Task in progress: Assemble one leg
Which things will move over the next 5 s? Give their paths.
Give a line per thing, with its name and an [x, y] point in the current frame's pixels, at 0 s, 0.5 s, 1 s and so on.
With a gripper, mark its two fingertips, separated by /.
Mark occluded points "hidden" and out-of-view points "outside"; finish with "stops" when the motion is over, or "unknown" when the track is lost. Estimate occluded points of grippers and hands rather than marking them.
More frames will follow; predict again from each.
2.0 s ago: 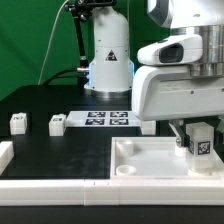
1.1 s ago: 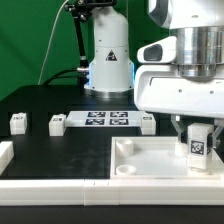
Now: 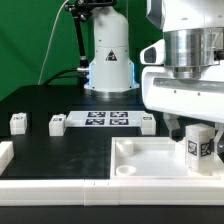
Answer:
robot gripper: [177, 141]/[217, 152] [175, 143]/[221, 148] [174, 145]/[222, 145] [175, 146]/[222, 144] [178, 145]/[217, 146] [182, 144]/[211, 149] [183, 143]/[207, 150] [179, 143]/[213, 149] [174, 143]/[220, 147] [175, 144]/[222, 145] [181, 145]/[215, 145]

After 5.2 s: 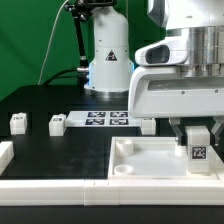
robot gripper: [184, 146]/[213, 145] [185, 143]/[211, 148] [191, 143]/[211, 151] [185, 142]/[219, 150] [178, 143]/[222, 148] [176, 146]/[222, 146] [183, 146]/[215, 146] [182, 145]/[208, 148] [186, 144]/[208, 151] [184, 143]/[217, 152] [178, 142]/[222, 148]

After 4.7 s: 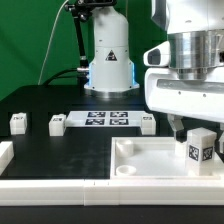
white table leg: [201, 152] [201, 152] [201, 152] [197, 151] [196, 151] [198, 152] [200, 152] [201, 152] [200, 152] [198, 152] [197, 152]
white square tabletop: [166, 161] [166, 161] [166, 161] [162, 161] [161, 161] [163, 161] [165, 161] [166, 161] [165, 161] [162, 161] [160, 160]
robot gripper: [181, 142]/[222, 153] [176, 142]/[222, 146] [170, 146]/[222, 145] [177, 146]/[214, 146] [181, 145]/[210, 147] [180, 143]/[213, 149] [179, 141]/[217, 151] [175, 142]/[221, 149] [173, 144]/[222, 147] [177, 145]/[218, 146] [182, 146]/[213, 146]

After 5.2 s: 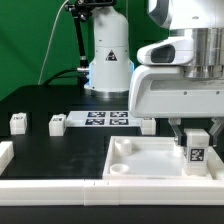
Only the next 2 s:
white table leg: [196, 152] [191, 152] [187, 151] [182, 151] [180, 151]
white square tabletop: [159, 160] [155, 159] [151, 159] [148, 158] [146, 158]
robot gripper: [183, 146]/[211, 146] [178, 144]/[205, 148] [171, 142]/[202, 150] [162, 140]/[200, 151] [157, 139]/[199, 152]

